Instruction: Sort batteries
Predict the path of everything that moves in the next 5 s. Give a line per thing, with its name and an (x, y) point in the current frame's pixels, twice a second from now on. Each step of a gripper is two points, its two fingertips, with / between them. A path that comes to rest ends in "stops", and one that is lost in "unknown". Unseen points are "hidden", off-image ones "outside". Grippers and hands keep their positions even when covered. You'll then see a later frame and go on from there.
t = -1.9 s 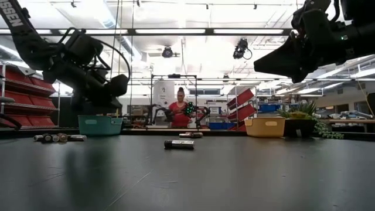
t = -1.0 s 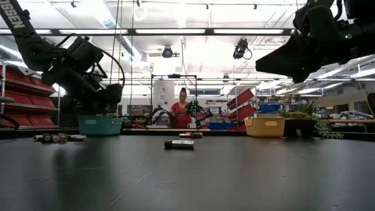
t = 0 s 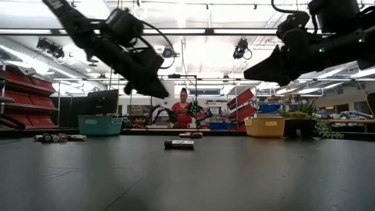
left gripper: (169, 96)/(163, 98) (180, 100)/(176, 103) (190, 118)/(186, 120) (189, 149)/(184, 146) (184, 147)/(181, 145) (152, 121)/(149, 120) (121, 94)/(117, 94) (105, 93)/(101, 94) (101, 110)/(96, 110) (107, 114)/(91, 113) (127, 105)/(124, 105)
right gripper: (244, 73)/(244, 77) (249, 87)/(250, 90) (248, 83)/(249, 86) (248, 83)/(249, 86) (247, 79)/(248, 83) stops

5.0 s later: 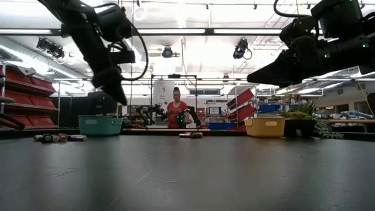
black and silver battery: (77, 138) (77, 138) (77, 138) (99, 137) (137, 136) (171, 136) (187, 135) stops
copper and black battery: (62, 138) (62, 138) (62, 138) (57, 138) (49, 138) (49, 138) (62, 137) (75, 137) (89, 137) (104, 136) (119, 136)
pale green battery: (54, 138) (54, 138) (54, 138) (40, 139) (15, 140) (1, 141) hidden (9, 140) (13, 140) (7, 140) (7, 140)
left gripper: (127, 105)/(124, 105) (95, 115)/(90, 117) (82, 134)/(84, 133) (87, 129)/(89, 127) (103, 109)/(102, 108) (73, 87)/(69, 87) (12, 73)/(7, 73) outside outside outside outside
right gripper: (247, 77)/(247, 81) (246, 74)/(247, 79) (247, 74)/(247, 78) (247, 74)/(247, 78) (247, 74)/(248, 78) (246, 74)/(246, 77) (242, 64)/(242, 68) (238, 52)/(239, 56) stops

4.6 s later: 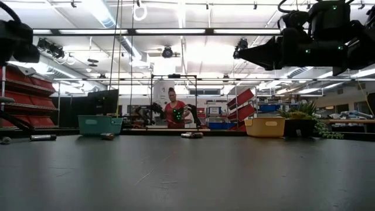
copper and black battery: (107, 136) (122, 136) (137, 135) (151, 135) (164, 135) (171, 135) (176, 134) stops
dark battery with metallic end: hidden hidden hidden hidden hidden hidden hidden (171, 103) (194, 78) (216, 52) (218, 50)
left gripper: outside outside outside outside outside outside outside (175, 103)/(173, 104) (198, 76)/(196, 78) (221, 49)/(219, 52) (224, 48)/(222, 51)
right gripper: (238, 52)/(239, 56) (238, 52)/(239, 57) (238, 52)/(239, 57) (238, 52)/(239, 57) (238, 52)/(239, 57) (239, 57)/(240, 61) (240, 64)/(241, 69) (239, 62)/(240, 68) (235, 44)/(236, 52) (231, 27)/(232, 37) (222, 26)/(223, 35)

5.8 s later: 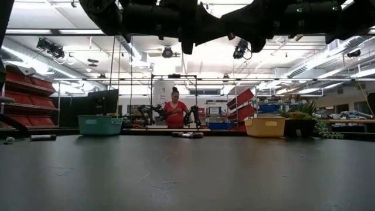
dark battery with metallic end: (228, 30) (227, 33) (226, 37) (230, 55) (240, 82) hidden hidden hidden hidden hidden hidden
left gripper: (231, 29)/(229, 32) (231, 32)/(229, 35) (227, 41)/(227, 37) (224, 59)/(220, 59) (228, 87)/(219, 92) (206, 99)/(199, 102) (165, 99)/(160, 99) (124, 98)/(121, 96) (76, 109)/(85, 104) (29, 120)/(49, 111) (0, 128)/(26, 122)
right gripper: (221, 18)/(223, 28) (220, 22)/(222, 29) (219, 26)/(221, 31) (223, 46)/(225, 51) (234, 77)/(237, 79) (237, 85)/(243, 86) (232, 80)/(240, 81) (226, 76)/(238, 76) (225, 72)/(234, 74) (225, 69)/(229, 73) (224, 66)/(226, 71)

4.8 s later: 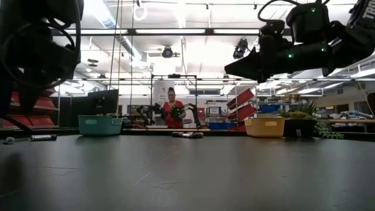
pale green battery: (9, 140) (9, 140) (9, 140) hidden hidden hidden hidden (79, 134) stops
left gripper: (0, 126)/(27, 115) (0, 134)/(23, 131) (3, 142)/(17, 140) (12, 139)/(18, 138) (23, 132)/(27, 130) (38, 129)/(43, 128) (56, 128)/(60, 127) (73, 127)/(77, 127) (77, 126)/(80, 125) (79, 123)/(84, 123) (66, 122)/(83, 123)

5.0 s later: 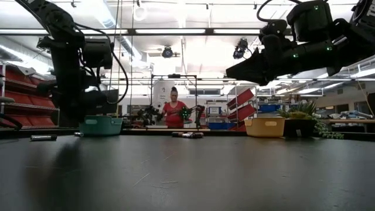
left gripper: (66, 122)/(83, 123) (69, 126)/(87, 128) (71, 130)/(90, 133) (74, 133)/(93, 136) (76, 134)/(95, 136) (77, 135)/(96, 136) (76, 136)/(95, 137) (77, 135)/(96, 137) (79, 134)/(99, 136) (82, 135)/(96, 136) (84, 135)/(90, 137)
right gripper: (226, 70)/(227, 76) (226, 69)/(227, 74) (226, 68)/(227, 73) (226, 67)/(227, 73) (226, 65)/(227, 72) (226, 65)/(227, 72) (226, 65)/(227, 72) (226, 65)/(227, 72) (226, 65)/(227, 72) (226, 63)/(227, 70) (226, 60)/(227, 68)

